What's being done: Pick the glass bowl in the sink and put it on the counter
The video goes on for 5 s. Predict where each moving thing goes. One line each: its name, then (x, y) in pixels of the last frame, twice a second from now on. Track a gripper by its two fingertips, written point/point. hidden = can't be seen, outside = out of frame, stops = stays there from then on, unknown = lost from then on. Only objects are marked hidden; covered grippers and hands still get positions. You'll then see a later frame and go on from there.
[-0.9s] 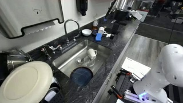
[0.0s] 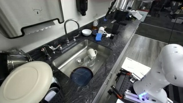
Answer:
gripper: (113, 34)/(111, 38) (113, 34)/(111, 38) (113, 34)/(111, 38) (112, 37)/(108, 41) (106, 42)/(100, 45) (103, 46)/(97, 50) (102, 49)/(95, 53) (102, 51)/(95, 54) (99, 54)/(91, 57) (98, 55)/(91, 57) (96, 57)/(89, 59)

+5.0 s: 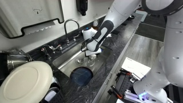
clear glass bowl: (89, 61) (89, 61) (90, 60) (90, 57) (93, 54) (99, 47) (101, 43) (105, 42) (109, 42) stops
gripper: (96, 57)/(89, 59) (95, 58)/(92, 59) (95, 59)/(94, 59) (95, 57)/(95, 57) (98, 52)/(97, 52) (106, 46)/(105, 46) (106, 42)/(106, 42) (112, 39)/(112, 39) (116, 40)/(116, 40) (114, 41)/(114, 41) (115, 41)/(114, 41)

